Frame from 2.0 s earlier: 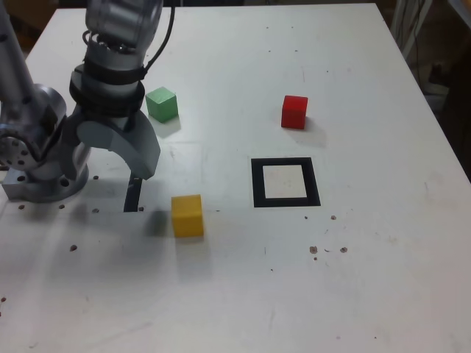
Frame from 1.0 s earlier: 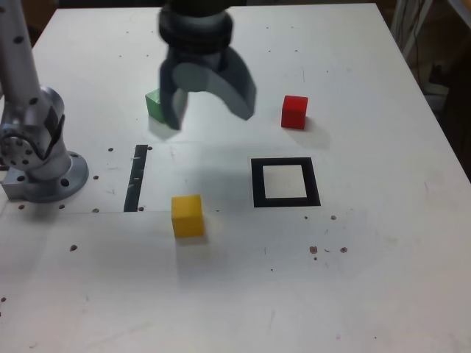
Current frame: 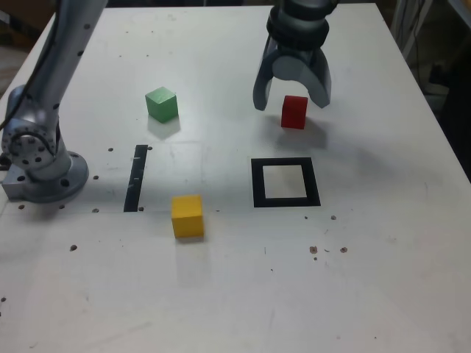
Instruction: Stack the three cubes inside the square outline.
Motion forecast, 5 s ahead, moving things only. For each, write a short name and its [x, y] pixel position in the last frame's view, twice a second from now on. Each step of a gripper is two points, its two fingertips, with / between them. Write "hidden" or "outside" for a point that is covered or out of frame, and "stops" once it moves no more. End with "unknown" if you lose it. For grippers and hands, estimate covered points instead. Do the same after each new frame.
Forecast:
red cube: [294, 113] [294, 113] [292, 114] [290, 126] [287, 139] [284, 152] [281, 169] [280, 176] stops
gripper: [318, 118]/[268, 103] [307, 126]/[272, 115] [302, 129]/[281, 123] [291, 120]/[273, 114] [278, 134]/[256, 130] [293, 166]/[271, 162] [293, 186]/[270, 182] [307, 193]/[263, 184] [315, 167]/[250, 158] [224, 179]/[154, 166] [216, 217]/[147, 204]

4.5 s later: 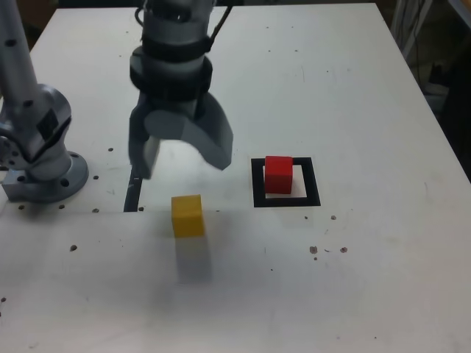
yellow cube: [188, 215] [188, 215] [188, 215] [187, 215] [185, 214] [193, 193] [237, 141] [272, 146] [277, 150] [281, 155] [280, 158]
gripper: [224, 179]/[154, 166] [216, 217]/[147, 204] [211, 236]/[153, 224] [211, 231]/[168, 222] [199, 225]/[172, 220] [194, 202]/[177, 198] [253, 141]/[236, 138] [276, 154]/[259, 151] [283, 163]/[266, 159] [285, 165]/[267, 161] [288, 169]/[265, 163]

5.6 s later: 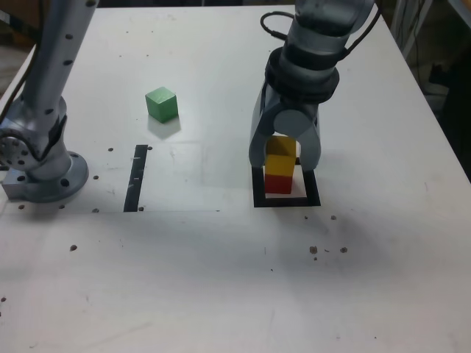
green cube: [162, 104] [162, 104] [162, 104] [162, 104] [162, 104] [165, 103] [170, 101] [175, 89] [191, 49] [230, 47] [269, 88]
gripper: [323, 171]/[263, 157] [304, 130]/[239, 117] [211, 88]/[150, 83] [183, 95]/[133, 100] [179, 100]/[142, 106] [173, 105]/[146, 109] [169, 107]/[156, 109] [175, 96]/[162, 97] [200, 52]/[183, 51] [234, 52]/[219, 51] [279, 103]/[262, 99]

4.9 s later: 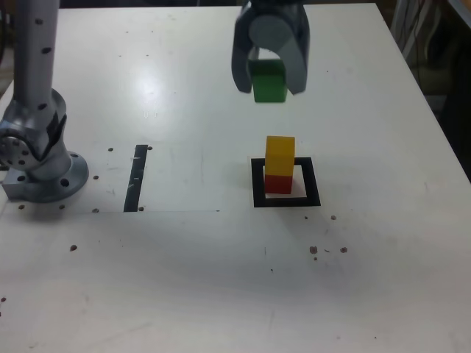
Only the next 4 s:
green cube: [268, 81] [275, 117] [280, 135] stops
gripper: [278, 91]/[261, 88] [281, 126]/[265, 121] [287, 143]/[267, 136] [301, 146]/[264, 133] [325, 150]/[261, 129] [309, 97]/[233, 85] [225, 91]/[152, 76] [175, 153]/[110, 134] [161, 166]/[98, 146]

